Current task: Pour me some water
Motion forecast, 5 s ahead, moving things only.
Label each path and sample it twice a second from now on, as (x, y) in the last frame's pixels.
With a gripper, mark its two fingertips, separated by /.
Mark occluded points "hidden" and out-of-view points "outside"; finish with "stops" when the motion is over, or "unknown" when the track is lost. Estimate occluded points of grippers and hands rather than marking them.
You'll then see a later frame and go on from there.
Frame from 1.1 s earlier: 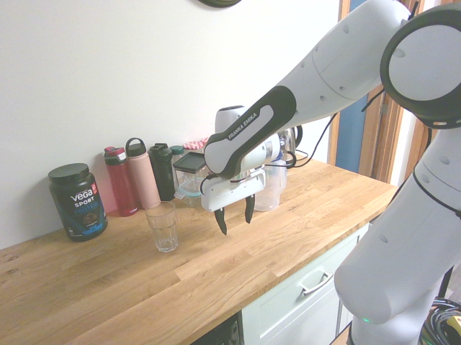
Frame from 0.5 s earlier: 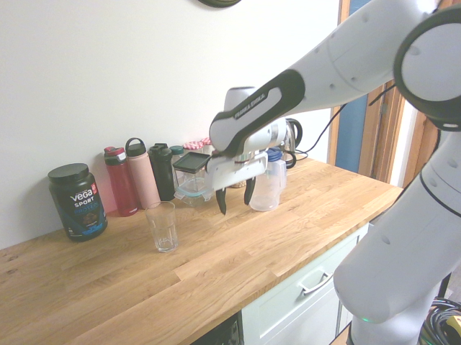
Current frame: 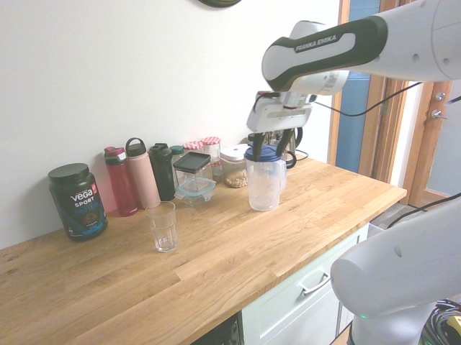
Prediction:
clear pitcher with blue lid: (264, 178) (264, 178) (264, 178) (264, 177) (263, 177) (248, 177) (222, 177) (197, 177) (193, 182) (200, 184) (200, 180)
robot gripper: (256, 161)/(278, 157) (261, 167)/(281, 162) (266, 173)/(284, 167) (270, 178)/(285, 171) (272, 177)/(279, 174) (259, 174)/(263, 172) (236, 169)/(239, 167) (213, 164)/(216, 163) (206, 167)/(208, 166) (209, 170)/(212, 168) (210, 165)/(212, 163)

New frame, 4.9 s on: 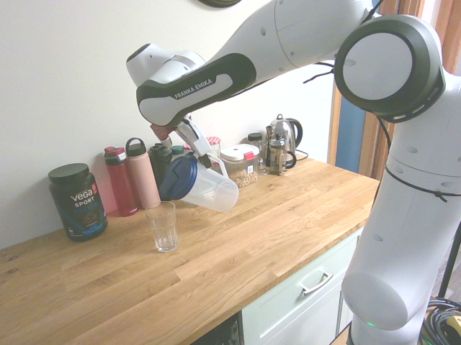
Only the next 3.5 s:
clear pitcher with blue lid: (200, 183) (206, 160) (223, 150) (247, 156) (262, 161) (270, 165) (271, 168) (273, 172)
robot gripper: (208, 168)/(210, 166) (220, 145)/(222, 144) (239, 137)/(241, 136) (261, 149)/(264, 147) (274, 158)/(277, 156) (280, 164)/(286, 161) (281, 168)/(289, 163) (282, 172)/(293, 166)

